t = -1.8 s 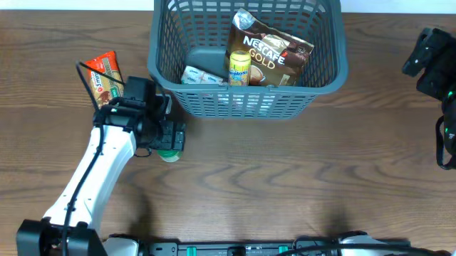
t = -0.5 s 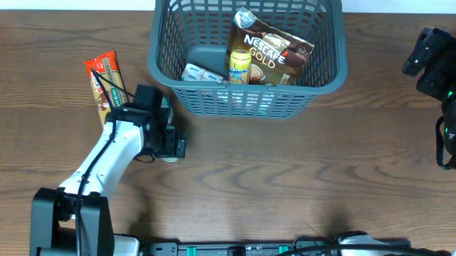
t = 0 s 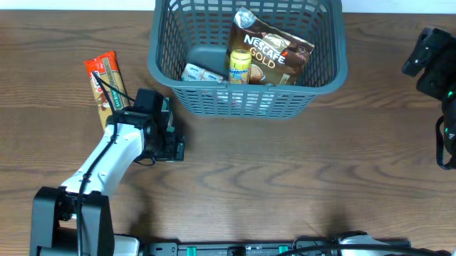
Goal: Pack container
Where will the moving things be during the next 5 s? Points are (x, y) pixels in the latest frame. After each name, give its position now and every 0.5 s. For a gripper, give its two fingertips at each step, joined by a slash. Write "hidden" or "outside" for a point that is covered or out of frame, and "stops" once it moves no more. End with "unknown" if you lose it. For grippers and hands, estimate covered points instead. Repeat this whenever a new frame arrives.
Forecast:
green-lidded jar: (169, 149) hidden hidden hidden hidden hidden (182, 6) hidden hidden hidden (212, 58)
robot's left gripper: (158, 155)/(186, 156) (163, 154)/(181, 154) (162, 156)/(181, 156) (149, 156)/(170, 154) (132, 119)/(157, 115) (138, 55)/(165, 54) (179, 26)/(202, 27) (213, 45)/(234, 50) (215, 53)/(234, 58) (209, 48)/(241, 57) (186, 17)/(227, 29)

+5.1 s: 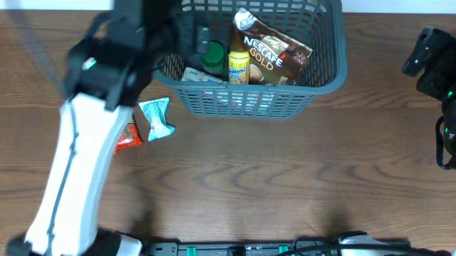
orange spaghetti packet: (113, 102) (113, 102) (113, 102) (113, 102) (113, 102) (113, 102) (113, 102) (112, 101) (111, 99) (107, 90) (87, 71)
robot's left gripper: (167, 14)/(213, 24) (53, 75)/(105, 59) (62, 79)/(104, 65) (88, 86)/(123, 76) (92, 96)/(124, 86) (99, 108)/(129, 97) (100, 107)/(129, 95) (105, 117)/(133, 105) (116, 110)/(118, 109) (116, 108)/(119, 107) (91, 73)/(95, 72)

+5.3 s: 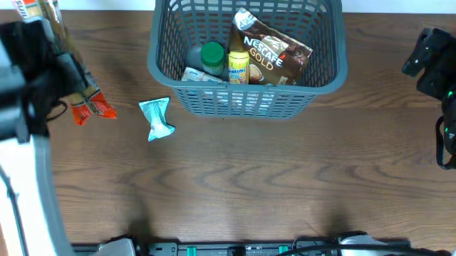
orange spaghetti packet: (63, 51) (114, 36) (187, 26) (215, 21) (224, 27) (240, 45) (249, 67) (248, 77) stops
Nescafe Gold pouch: (266, 55) (266, 55) (266, 55) (266, 55) (266, 55) (266, 55) (271, 51) (274, 49) stops
robot's left gripper: (79, 62)/(83, 61) (128, 47)/(132, 48) (208, 36)/(211, 39) (217, 19)/(220, 23) (217, 38)/(219, 41) (235, 59)/(236, 63) (233, 40)/(243, 74) outside/(250, 27) outside (72, 83)/(115, 66) (116, 107)/(151, 94)
robot's right gripper: (448, 43)/outside (448, 43)/outside (445, 51)/outside stops

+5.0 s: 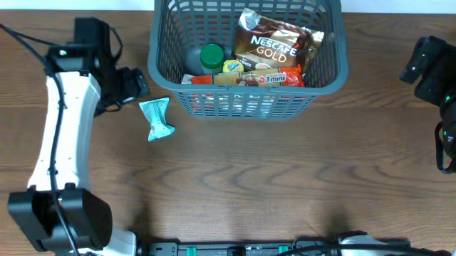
small light-blue packet: (157, 119) (157, 119) (157, 119) (157, 119) (157, 119) (157, 119) (157, 119) (156, 118) (146, 108) (114, 57) (128, 16)
robot's left gripper: (116, 107)/(151, 94) (136, 129)/(167, 120) (138, 122)/(168, 113) (145, 124)/(173, 114) (143, 124)/(172, 114) (144, 128)/(173, 118) (145, 131)/(174, 121) (155, 126)/(163, 123) (156, 122)/(158, 121) (110, 53)/(113, 52) (155, 6)/(158, 8)

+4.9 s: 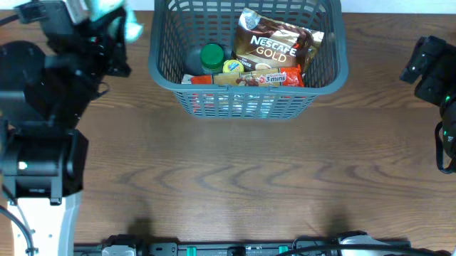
small light-blue packet: (114, 14) (182, 25) (238, 37) (242, 58) (245, 65) stops
robot's left gripper: (136, 10)/(139, 10) (227, 17)/(230, 19) (241, 41)/(243, 43) (226, 32)/(256, 49) (140, 15)/(185, 23) (91, 23)/(142, 23) (96, 48)/(144, 47) (96, 68)/(143, 69) (92, 67)/(140, 69) stops
robot's right gripper: (444, 52)/outside (444, 52)/outside (444, 52)/outside (444, 52)/outside (444, 52)/outside (444, 52)/outside (444, 52)/outside (444, 52)/outside (444, 52)/outside (444, 52)/outside outside

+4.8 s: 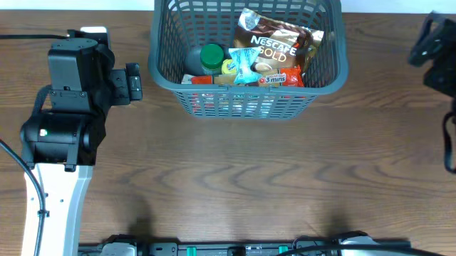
robot's right gripper: outside outside (395, 100)/(441, 113) (361, 126)/(401, 132) (344, 136)/(381, 140) (332, 138)/(367, 141) (327, 140)/(362, 142) (317, 146)/(353, 145) (312, 149)/(351, 143) stops

